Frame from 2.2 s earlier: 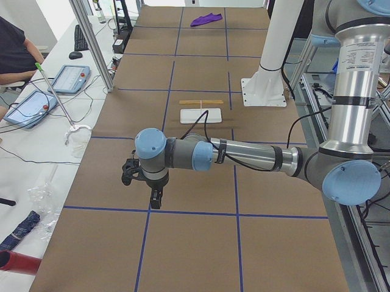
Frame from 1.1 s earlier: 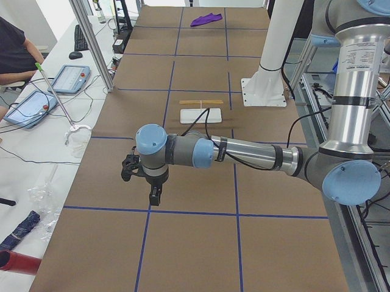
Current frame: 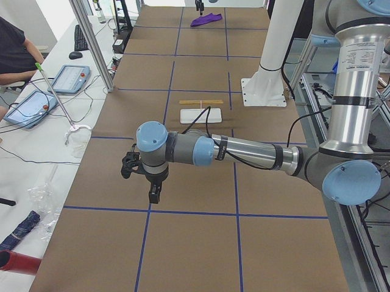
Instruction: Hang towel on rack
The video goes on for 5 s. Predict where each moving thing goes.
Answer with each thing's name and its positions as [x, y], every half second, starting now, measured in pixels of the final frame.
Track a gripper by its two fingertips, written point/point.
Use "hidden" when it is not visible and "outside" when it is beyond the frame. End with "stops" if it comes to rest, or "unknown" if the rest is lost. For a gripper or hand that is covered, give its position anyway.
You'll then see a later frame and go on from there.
purple towel: [206, 19] [206, 19] [206, 19] [206, 20] [205, 20] [204, 20] [200, 18] [183, 10] [169, 5] [163, 15] [162, 26]
left gripper: [154, 204]/[155, 200] [153, 203]/[155, 199] [153, 202]/[154, 198] [153, 201]/[154, 198] [153, 201]/[154, 197] [152, 200]/[154, 197] [151, 199]/[153, 195] [146, 193]/[148, 190] [141, 184]/[142, 181] [136, 166]/[135, 162] [135, 139]/[132, 135]
right gripper: [200, 15]/[202, 15] [202, 17]/[204, 16] [204, 18]/[205, 18] [205, 19]/[206, 19] [204, 19]/[205, 18] [203, 18]/[204, 18] [202, 18]/[204, 17] outside outside outside [167, 15]/[168, 16]

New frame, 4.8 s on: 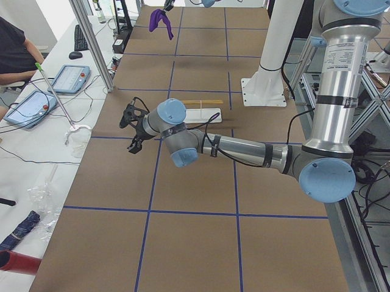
purple towel: [159, 21] [169, 36] [179, 43] [188, 46] [192, 47] [193, 46] [194, 46] [195, 46] [195, 49] [194, 52] [193, 55]
left gripper: [132, 153]/[130, 150] [140, 109]/[137, 104] [154, 81]/[152, 75] [173, 62]/[171, 57] [182, 52]/[180, 47] [185, 47]/[182, 43] [186, 46]/[183, 41] [185, 45]/[184, 42] [186, 43]/[185, 41] [187, 42]/[186, 40] [189, 40]/[187, 39]
right gripper: [163, 10]/[165, 12] [174, 24]/[176, 26] [184, 32]/[185, 33] [192, 35]/[193, 36] [195, 35]/[197, 36] [196, 34]/[198, 35] [197, 33]/[199, 35] [197, 33]/[200, 35] [196, 27]/[199, 29] [194, 19]/[198, 21] [192, 11]/[196, 13]

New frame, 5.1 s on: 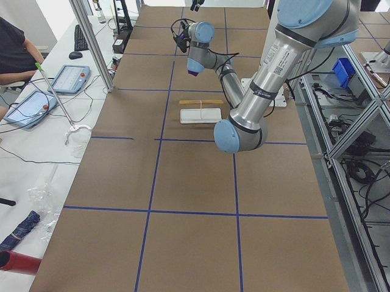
purple towel: [193, 56] [194, 66] [195, 75] [196, 84] [198, 92] [200, 99] [200, 104] [198, 105] stops
left gripper: [189, 40]/[188, 38] [190, 49]/[189, 47] [192, 57]/[191, 55] [193, 68]/[192, 66] [195, 80]/[194, 78] [197, 92]/[195, 90] [198, 101]/[195, 97] [198, 105]/[194, 98] [198, 110]/[192, 99] [195, 115]/[189, 107] [185, 127]/[181, 126]

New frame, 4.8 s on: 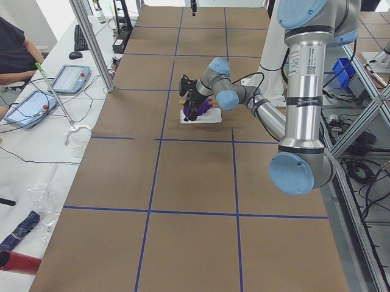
left gripper: [191, 120]/[186, 119] [173, 142]/[170, 140] [161, 166]/[160, 163] [160, 194]/[160, 191] [164, 203]/[163, 199] [166, 209]/[166, 205] [167, 208]/[167, 204] stops

